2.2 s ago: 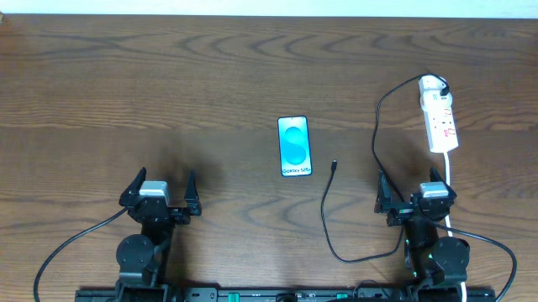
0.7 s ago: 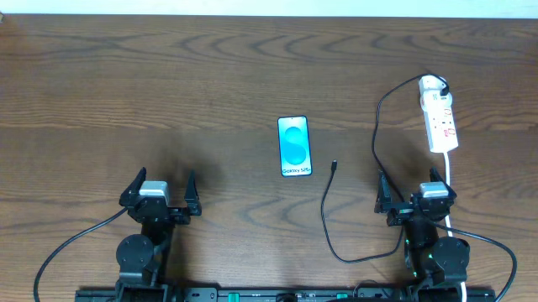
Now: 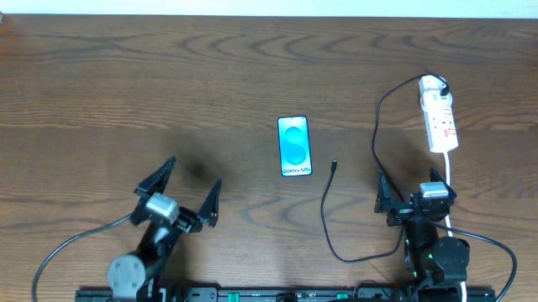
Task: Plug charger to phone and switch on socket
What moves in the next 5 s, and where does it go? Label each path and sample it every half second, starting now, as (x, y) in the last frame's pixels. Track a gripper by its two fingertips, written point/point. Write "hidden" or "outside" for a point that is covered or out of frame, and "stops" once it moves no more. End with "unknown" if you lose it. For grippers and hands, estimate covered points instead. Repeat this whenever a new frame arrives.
robot's left gripper: (173, 158)/(217, 177) (155, 137)/(202, 146) (210, 119)/(247, 115) (239, 111)/(282, 113) (268, 127)/(307, 127) (274, 136)/(311, 136) (272, 132)/(310, 129) (276, 137)/(312, 135) (273, 143)/(309, 141) stops

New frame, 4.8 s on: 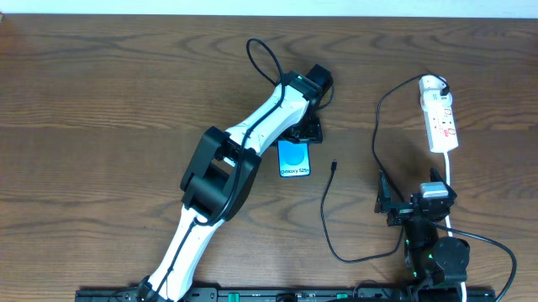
blue-screen Galaxy phone: (293, 147) (292, 147) (290, 147) (288, 151) (300, 147) (307, 124) (295, 106) (287, 92) (284, 86) (276, 82) (271, 80)
robot's left gripper: (276, 142)/(307, 141) (274, 144)/(306, 143) (277, 145)/(304, 144) (276, 149)/(302, 142) (285, 147)/(310, 135) (305, 128)/(319, 102) (287, 113)/(295, 83) (280, 97)/(287, 63) (279, 97)/(286, 62) (266, 90)/(271, 55) (265, 90)/(270, 55)
robot's right gripper: (381, 174)/(428, 169) (381, 174)/(428, 169) (381, 174)/(428, 169) (381, 174)/(428, 169) (381, 174)/(428, 169) (381, 174)/(428, 169) (381, 174)/(428, 169) (381, 174)/(428, 169) (381, 174)/(428, 169) (383, 172)/(430, 167) (357, 187)/(395, 162)

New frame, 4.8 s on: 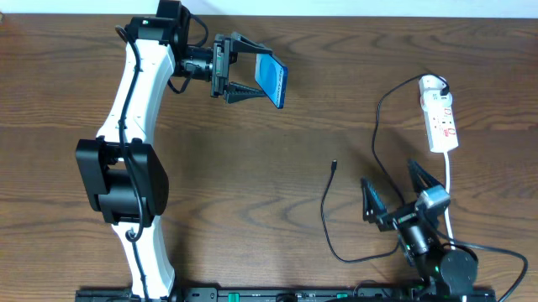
blue-screen Galaxy phone: (271, 80) (271, 80) (271, 80) (271, 80) (271, 80) (271, 79) (272, 78) (272, 78) (272, 78) (271, 76) (281, 67)
robot's right gripper: (362, 180)/(404, 161) (354, 171)/(392, 149) (324, 173)/(352, 160) (304, 151)/(336, 140) (271, 124)/(305, 112) (262, 88)/(294, 81) (266, 83)/(289, 79) (268, 84)/(282, 81) (274, 83)/(277, 82) (279, 82)/(279, 82) (292, 68)/(292, 68)

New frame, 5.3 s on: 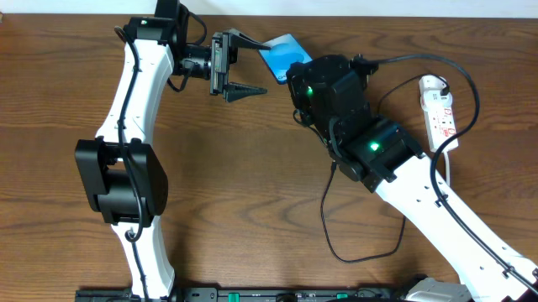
blue-screen Galaxy phone: (288, 61) (269, 68) (268, 70) (267, 70) (267, 70) (266, 70) (265, 69) (264, 69) (262, 68) (249, 73) (241, 80)
robot's left gripper: (265, 89)/(269, 50) (265, 87)/(269, 52) (263, 89)/(268, 59) (261, 84)/(266, 59) (262, 82)/(266, 59) (263, 77)/(266, 63) (264, 73)/(265, 67) (264, 71)/(264, 70) (257, 65)/(258, 64) (246, 75)/(246, 74) (238, 80)/(239, 79)
robot's right gripper: (295, 68)/(295, 68) (277, 79)/(277, 79) (277, 77)/(277, 77) (274, 79)/(274, 79) (276, 78)/(276, 78) (276, 78)/(276, 78) (272, 77)/(272, 77) (273, 62)/(272, 87) (336, 55)/(358, 96) (346, 141)/(385, 155) (320, 173)/(353, 186)

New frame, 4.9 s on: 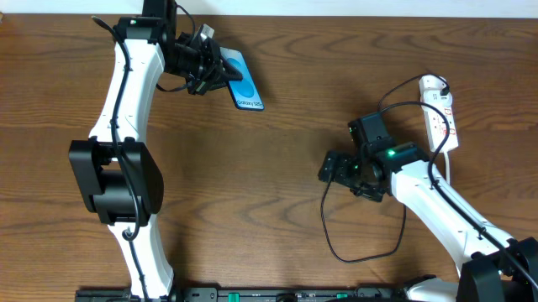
blue-screen Galaxy phone: (241, 80) (240, 81) (240, 81) (240, 81) (241, 80) (249, 65) (274, 56) (284, 57) (286, 54) (286, 54) (290, 56)
black charger cable: (376, 176) (376, 176) (376, 176) (376, 176) (375, 176) (372, 174) (359, 166) (351, 160) (347, 157) (344, 155) (343, 154)
robot's left gripper: (238, 79)/(239, 79) (237, 81)/(238, 80) (237, 81)/(238, 80) (238, 81)/(238, 80) (237, 81)/(238, 80) (244, 72)/(245, 71) (274, 52)/(275, 52) (286, 57)/(286, 56) (287, 52)/(287, 52) (287, 52)/(287, 52) (291, 54)/(292, 54)
robot's right gripper: (320, 173)/(356, 188) (328, 174)/(346, 182) (326, 172)/(337, 176) (328, 173)/(335, 176) (330, 173)/(334, 175) (326, 174)/(326, 174) (299, 144)/(299, 144) (294, 131)/(294, 131) (291, 126)/(291, 126) (286, 124)/(286, 124) (287, 121)/(287, 121)

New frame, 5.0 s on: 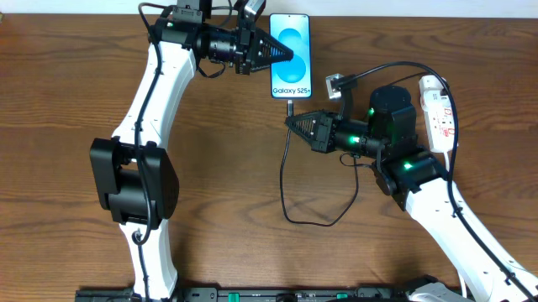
blue-screen Galaxy phone: (290, 56) (290, 56) (290, 56) (290, 56) (289, 55) (288, 59) (285, 94) (284, 120) (287, 127) (290, 134) (292, 137)
black charger cable: (343, 154) (343, 154) (343, 154) (343, 154) (343, 153) (343, 154) (342, 166) (342, 175) (345, 178) (348, 181) (350, 183)
robot's left gripper: (291, 54)/(292, 54) (291, 54)/(292, 54) (291, 54)/(292, 54) (291, 54)/(292, 54) (291, 54)/(292, 54) (290, 54)/(291, 53) (278, 80)/(279, 80) (283, 126)/(284, 126) (288, 123)/(289, 122) (287, 129)/(288, 129) (293, 139)/(294, 139)
robot's right gripper: (287, 122)/(287, 122) (288, 120)/(288, 120) (288, 120)/(288, 120) (288, 120)/(288, 120) (289, 117)/(289, 117) (285, 114)/(291, 113) (287, 131)/(308, 135) (324, 130)/(350, 143) stops

